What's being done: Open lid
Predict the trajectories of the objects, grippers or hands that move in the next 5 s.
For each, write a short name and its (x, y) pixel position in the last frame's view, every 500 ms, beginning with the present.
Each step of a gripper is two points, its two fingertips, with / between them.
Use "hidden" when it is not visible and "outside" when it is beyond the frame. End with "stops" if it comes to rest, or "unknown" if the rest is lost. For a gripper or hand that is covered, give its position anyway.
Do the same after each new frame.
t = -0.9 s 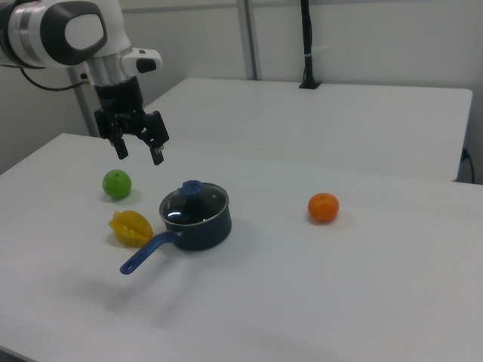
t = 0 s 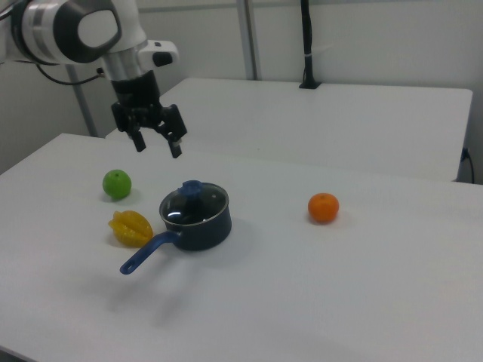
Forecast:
glass lid with blue knob: (194, 203) (194, 203) (194, 203) (194, 203) (194, 203) (193, 203) (194, 197) (197, 185) (233, 229) (243, 249) (243, 262)
black robot gripper: (141, 151)/(177, 157) (156, 163)/(190, 169) (171, 175)/(204, 182) (175, 182)/(205, 189) (178, 188)/(204, 194) (178, 189)/(200, 194) (180, 183)/(200, 188) (183, 171)/(203, 175) (218, 214)/(240, 219) (224, 221)/(250, 227) (220, 217)/(250, 224)

